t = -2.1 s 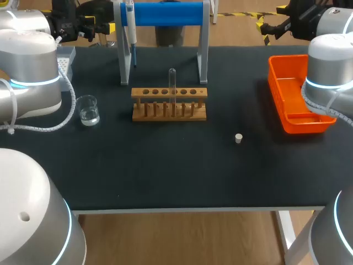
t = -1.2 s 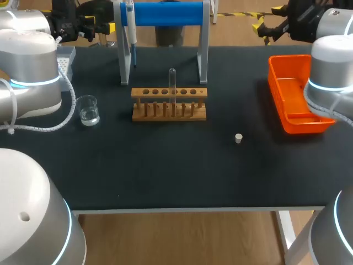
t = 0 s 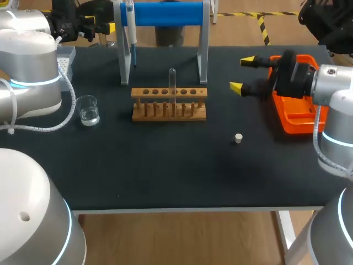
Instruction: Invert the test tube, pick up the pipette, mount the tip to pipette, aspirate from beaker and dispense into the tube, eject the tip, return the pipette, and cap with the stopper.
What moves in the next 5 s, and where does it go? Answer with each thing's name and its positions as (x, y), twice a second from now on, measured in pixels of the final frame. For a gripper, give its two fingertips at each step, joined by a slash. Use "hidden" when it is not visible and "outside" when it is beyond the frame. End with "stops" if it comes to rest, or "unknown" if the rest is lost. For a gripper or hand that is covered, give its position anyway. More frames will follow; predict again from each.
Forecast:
robot's left gripper: (95, 20)/(113, 25) (95, 20)/(113, 25) (106, 33)/(122, 43) (113, 53)/(126, 70) (119, 67)/(131, 84) (120, 69)/(132, 87) stops
robot's right gripper: (229, 84)/(238, 63) (229, 86)/(238, 65) (229, 86)/(238, 65) (229, 86)/(238, 65) (229, 86)/(238, 65) (229, 86)/(238, 65) (223, 89)/(230, 67) (211, 83)/(213, 62) (194, 76)/(194, 57) (188, 82)/(184, 63) (183, 87)/(178, 68)

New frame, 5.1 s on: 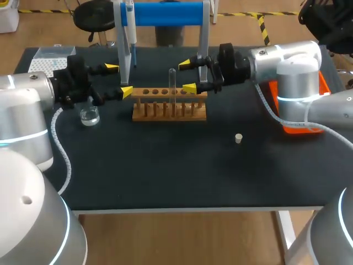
clear glass test tube: (173, 91) (173, 91) (173, 91) (173, 91) (173, 91) (173, 91) (172, 90) (172, 88) (172, 85) (173, 83) (173, 81)
robot's right gripper: (181, 87)/(177, 69) (174, 88)/(172, 73) (170, 87)/(169, 74) (168, 85)/(166, 75) (166, 85)/(164, 76) (165, 82)/(164, 77) (164, 81)/(164, 77) (163, 79)/(163, 75) (164, 76)/(163, 72) (165, 73)/(164, 69) (165, 71)/(164, 67)

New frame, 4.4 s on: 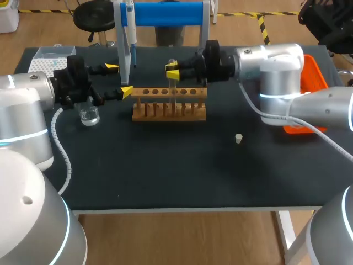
clear glass test tube: (173, 83) (173, 81) (173, 79) (173, 77) (174, 75) (176, 73) (181, 74) (183, 76) (186, 78) (188, 82) (193, 85)
robot's right gripper: (164, 74)/(164, 70) (165, 71)/(164, 67) (165, 70)/(165, 66) (165, 67)/(165, 63) (165, 64)/(165, 59) (167, 61)/(166, 57) (172, 62)/(172, 57) (176, 62)/(175, 58) (175, 63)/(174, 59) (179, 60)/(178, 60) (184, 62)/(183, 65)

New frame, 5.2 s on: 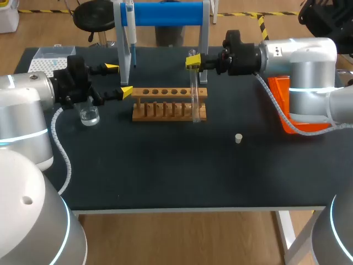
robot's left gripper: (119, 69)/(131, 87) (119, 69)/(131, 87) (119, 69)/(131, 87) (119, 69)/(131, 87) (119, 69)/(131, 87) (119, 69)/(131, 87) (119, 69)/(131, 87) (122, 65)/(133, 85) (127, 64)/(135, 93) (130, 64)/(135, 95) (141, 69)/(142, 94)

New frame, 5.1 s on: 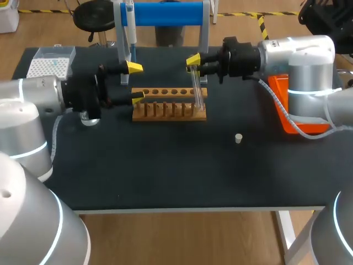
robot's left gripper: (142, 71)/(144, 94) (157, 76)/(157, 98) (171, 79)/(171, 100) (184, 81)/(182, 103) (194, 79)/(191, 101) (200, 78)/(198, 99) (204, 81)/(202, 97) (205, 85)/(203, 100) (205, 86)/(203, 99) (207, 87)/(205, 99) (207, 89)/(206, 97)

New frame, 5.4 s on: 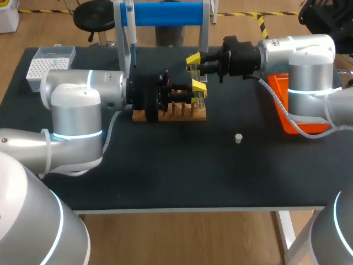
clear glass test tube: (196, 81) (196, 81) (196, 81) (196, 81) (196, 81) (196, 81) (196, 81) (194, 81) (193, 79) (191, 77) (183, 74)
robot's left gripper: (206, 90)/(206, 95) (206, 90)/(205, 95) (206, 90)/(205, 95) (206, 90)/(205, 95) (206, 90)/(205, 95) (206, 90)/(205, 95) (206, 90)/(205, 95) (205, 90)/(204, 96) (200, 77)/(199, 84) (199, 75)/(198, 82) (191, 59)/(191, 66)
robot's right gripper: (185, 62)/(185, 68) (185, 57)/(185, 75) (185, 55)/(185, 77) (208, 56)/(207, 68) (221, 71)/(221, 70) (218, 80)/(222, 69) (215, 87)/(221, 73) stops

